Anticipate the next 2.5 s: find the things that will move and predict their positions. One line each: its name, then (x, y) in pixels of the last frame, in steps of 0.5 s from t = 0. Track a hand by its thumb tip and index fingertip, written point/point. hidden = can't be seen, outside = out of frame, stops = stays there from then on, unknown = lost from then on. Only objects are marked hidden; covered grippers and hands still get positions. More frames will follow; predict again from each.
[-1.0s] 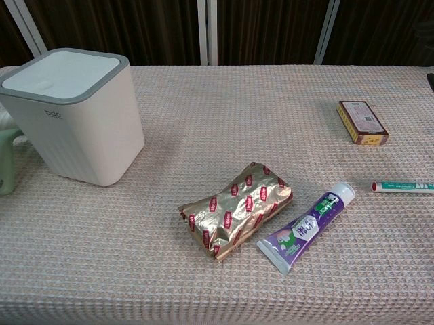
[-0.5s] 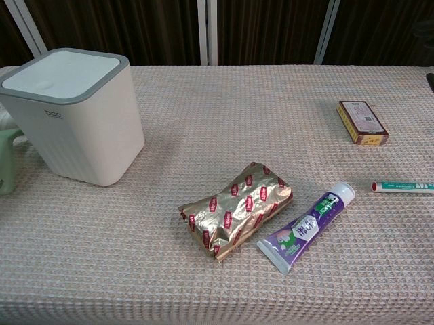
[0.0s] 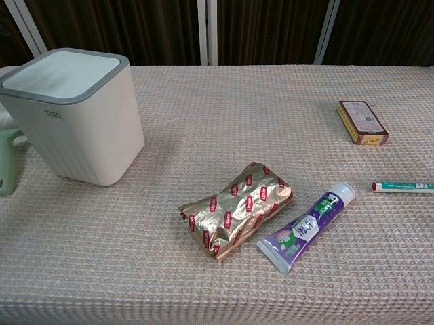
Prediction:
white trash bin lid: (62, 74) (62, 74) (62, 74) (64, 77) (83, 32) (79, 34)
left robot hand: outside (1, 104)/(33, 69) (6, 116)/(48, 83) (14, 125)/(51, 90) outside outside

